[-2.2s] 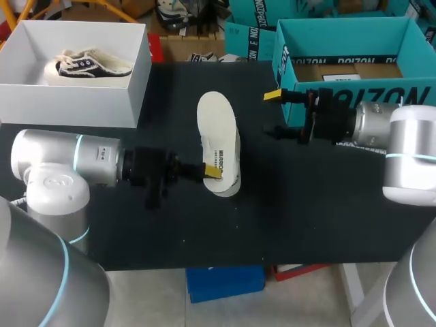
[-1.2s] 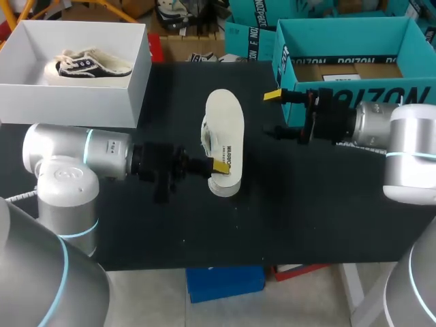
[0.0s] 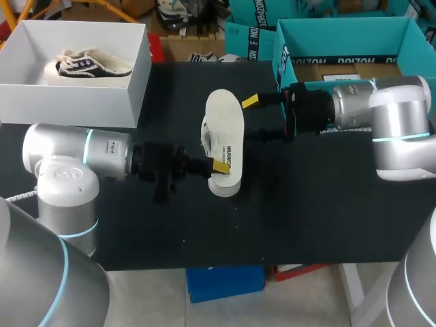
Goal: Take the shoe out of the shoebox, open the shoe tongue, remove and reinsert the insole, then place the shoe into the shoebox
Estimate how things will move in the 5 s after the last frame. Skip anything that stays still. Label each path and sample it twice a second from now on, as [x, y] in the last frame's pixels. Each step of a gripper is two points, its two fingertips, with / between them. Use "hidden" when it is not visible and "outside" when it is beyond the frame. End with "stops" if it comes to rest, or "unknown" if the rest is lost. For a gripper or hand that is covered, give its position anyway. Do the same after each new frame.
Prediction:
robot's left gripper: [231, 167]/[230, 168] [231, 167]/[230, 168] [231, 167]/[230, 168] [230, 167]/[230, 168] [225, 160]/[219, 168] [225, 140]/[205, 155] [231, 127]/[201, 139] [244, 128]/[206, 127] [243, 125]/[203, 130] [253, 124]/[211, 129] [256, 112]/[215, 116]
robot's right gripper: [242, 107]/[245, 134] [232, 112]/[235, 135] [231, 121]/[232, 131] [231, 127]/[232, 129] stops

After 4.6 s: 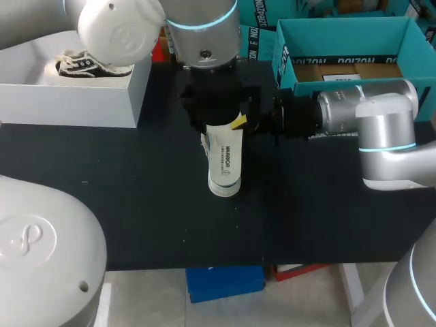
robot's left gripper: [254, 123]/[212, 128] [254, 108]/[214, 112] [250, 90]/[212, 94] [249, 74]/[212, 78] [251, 83]/[213, 86] [254, 101]/[214, 105] [257, 123]/[215, 127] [255, 141]/[212, 146] [253, 136]/[211, 143] [242, 126]/[204, 139] [216, 125]/[183, 143]

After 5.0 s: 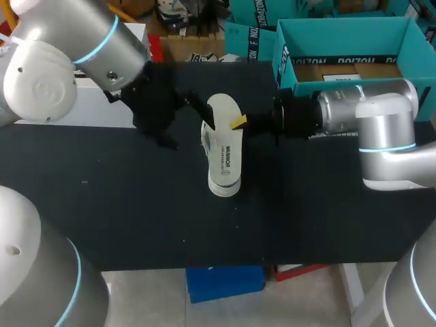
white insole: [223, 139] [223, 139] [223, 139] [223, 139] [223, 139] [223, 139] [223, 139] [223, 139] [219, 150] [212, 163] [206, 177]
robot's left gripper: [216, 125]/[183, 143] [203, 124]/[181, 148] [200, 126]/[186, 153] [203, 124]/[191, 152] [201, 122]/[197, 151] [204, 117]/[203, 145] [215, 112]/[214, 137] [216, 117]/[216, 127] [220, 129]/[220, 130] [213, 142]/[213, 143] [206, 160]/[206, 161]
robot's right gripper: [231, 128]/[231, 129] [231, 128]/[231, 129] [231, 128]/[231, 129] [231, 128]/[231, 129] [231, 128]/[231, 129] [231, 128]/[231, 129] [231, 128]/[231, 129] [231, 128]/[231, 129] [232, 125]/[233, 131] [244, 116]/[253, 141] [265, 127]/[280, 155]

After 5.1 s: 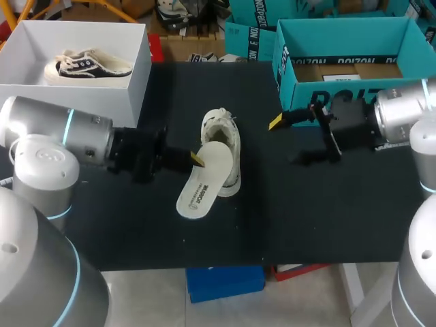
white insole: [205, 180] [204, 187] [204, 193] [205, 187] [209, 180] [211, 174] [214, 169] [218, 163] [221, 159] stops
robot's left gripper: [205, 162]/[205, 163] [204, 169]/[204, 170] [207, 177]/[206, 178] [207, 169]/[206, 169] [212, 162]/[212, 163] [213, 156]/[212, 157] [214, 151]/[213, 152] [216, 146]/[216, 147] [220, 139]/[219, 140] [228, 132]/[217, 142] [233, 132]/[214, 150]
robot's right gripper: [271, 129]/[286, 157] [284, 137]/[306, 168] [288, 140]/[310, 172] stops

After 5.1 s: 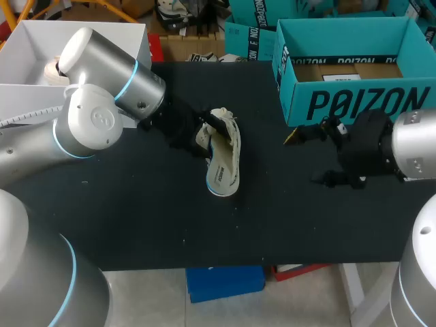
white insole: [222, 161] [222, 161] [222, 159] [223, 156] [223, 154] [223, 151] stops
robot's left gripper: [232, 135]/[215, 151] [230, 145]/[213, 160] [225, 158]/[214, 168] [223, 161]/[222, 162] [223, 158]/[222, 159] [223, 152]/[222, 153] [225, 150]/[224, 151] [223, 148]/[223, 149] [232, 140]/[221, 149] [241, 132]/[217, 153] [228, 143]/[211, 153]

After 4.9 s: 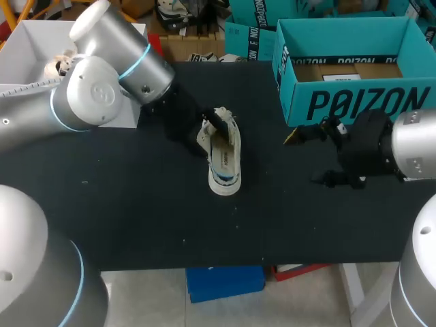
robot's left gripper: [232, 138]/[211, 152] [216, 159]/[216, 160] [219, 163]/[219, 163] [221, 166]/[221, 166] [225, 168]/[225, 168] [226, 174]/[226, 174] [228, 163]/[228, 163] [214, 152]/[214, 152] [218, 143]/[194, 149] [214, 137]/[183, 152] [205, 129]/[190, 139]

